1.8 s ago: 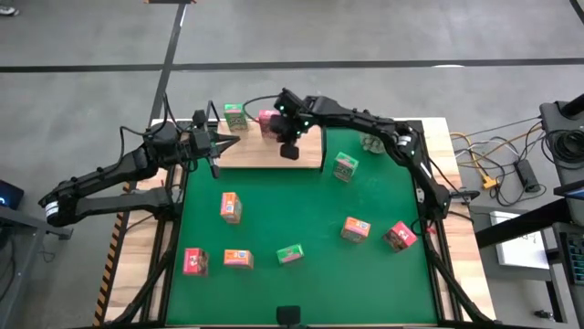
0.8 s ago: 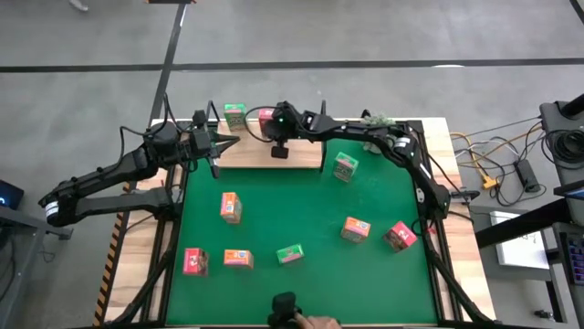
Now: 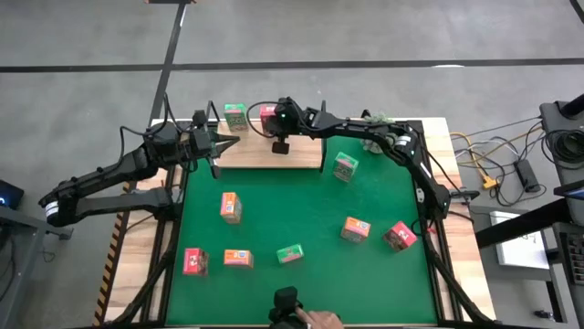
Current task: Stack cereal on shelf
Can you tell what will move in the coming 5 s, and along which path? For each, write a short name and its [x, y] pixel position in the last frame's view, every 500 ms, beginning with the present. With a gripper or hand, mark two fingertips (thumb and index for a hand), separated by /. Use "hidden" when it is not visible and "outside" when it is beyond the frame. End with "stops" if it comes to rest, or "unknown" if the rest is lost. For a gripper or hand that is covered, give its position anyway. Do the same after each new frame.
robot's left gripper: [240, 137]/[240, 137] [240, 137]/[240, 137] [240, 137]/[240, 137] [240, 137]/[240, 137] [240, 137]/[240, 137] [240, 138]/[240, 138] [240, 142]/[240, 142] [240, 148]/[240, 148] [237, 158]/[237, 158] [233, 190]/[233, 190] [232, 204]/[232, 204]
robot's right gripper: [268, 125]/[269, 125] [267, 123]/[267, 123] [267, 124]/[267, 123] [269, 121]/[269, 120] [267, 127]/[267, 126] [277, 144]/[277, 144] [296, 170]/[296, 170] [306, 165]/[306, 165] stops

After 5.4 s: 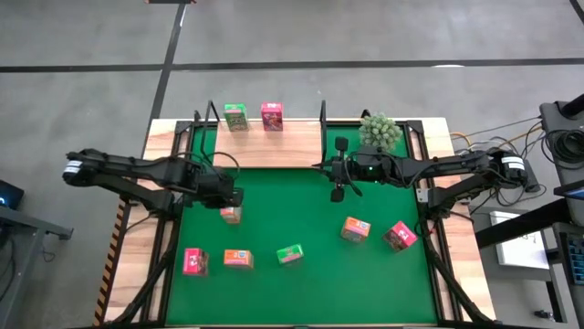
orange cereal box: [231, 207] [231, 207] [231, 207] [231, 207] [231, 207] [231, 207] [231, 207] [231, 207] [242, 199] [252, 190] [276, 167]
robot's left gripper: [230, 205]/[230, 205] [240, 213]/[240, 213] [228, 199]/[228, 199] [221, 198]/[231, 202] [221, 201]/[237, 208] [224, 198]/[240, 205] [220, 198]/[237, 205] [221, 201]/[236, 207] [226, 203]/[236, 208] [241, 187]/[248, 193] [266, 158]/[271, 167]
robot's right gripper: [311, 167]/[311, 166] [311, 166]/[311, 166] [312, 163]/[312, 163] [312, 164]/[312, 163] [312, 164]/[312, 164] [312, 164]/[312, 164] [312, 164]/[313, 164] [312, 164]/[313, 164] [313, 165]/[313, 165] [316, 167]/[316, 166] [329, 170]/[329, 169]

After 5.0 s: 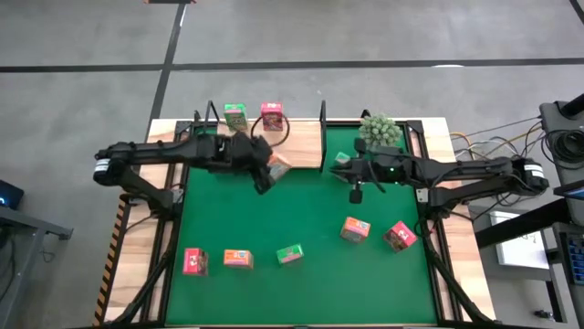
orange cereal box: [276, 167] [293, 141] [297, 124] [300, 122] [301, 120] stops
hand on the left: outside outside outside outside [259, 325]/[277, 299] [259, 323]/[278, 295] [259, 320]/[278, 292] [261, 318]/[281, 289] [260, 316]/[281, 287] [259, 314]/[280, 286] [262, 319]/[282, 293]
robot's left gripper: [266, 158]/[271, 167] [287, 133]/[289, 143] [294, 122]/[294, 132] [303, 113]/[302, 122] [300, 114]/[299, 123] [301, 113]/[300, 122] [302, 109]/[301, 120] [304, 106]/[304, 117] stops

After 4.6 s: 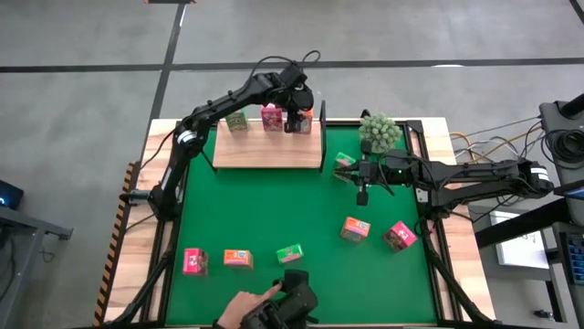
hand on the left: [259, 314]/[280, 286] [263, 320]/[282, 295] [267, 326]/[284, 304] [267, 326]/[281, 305] [268, 327]/[282, 309] [272, 326]/[287, 306] [273, 327]/[287, 311] [276, 327]/[290, 309] [276, 327]/[289, 315] [276, 327]/[287, 321] outside
robot's left gripper: [305, 107]/[305, 117] [306, 103]/[306, 114] [308, 111]/[307, 122] [306, 118]/[306, 123] [302, 118]/[302, 120] [312, 115]/[312, 118] [311, 119]/[311, 121] [313, 125]/[313, 127] [313, 123]/[313, 125] [309, 130]/[309, 133] [285, 161]/[286, 164]

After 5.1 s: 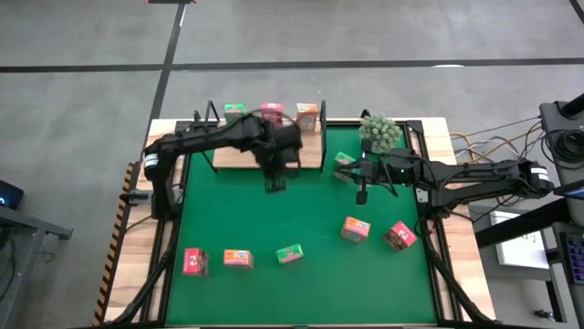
orange cereal box: [238, 259] [238, 259] hidden hidden hidden hidden hidden hidden [300, 143] [300, 136] [300, 134]
robot's left gripper: [279, 172]/[279, 174] [262, 224]/[262, 227] [231, 240]/[234, 252] [234, 249]/[237, 266] [235, 248]/[237, 265] [238, 250]/[240, 266] [239, 253]/[240, 263] [256, 225]/[255, 235] [280, 164]/[279, 174] [291, 117]/[293, 125] [292, 127]/[294, 135]

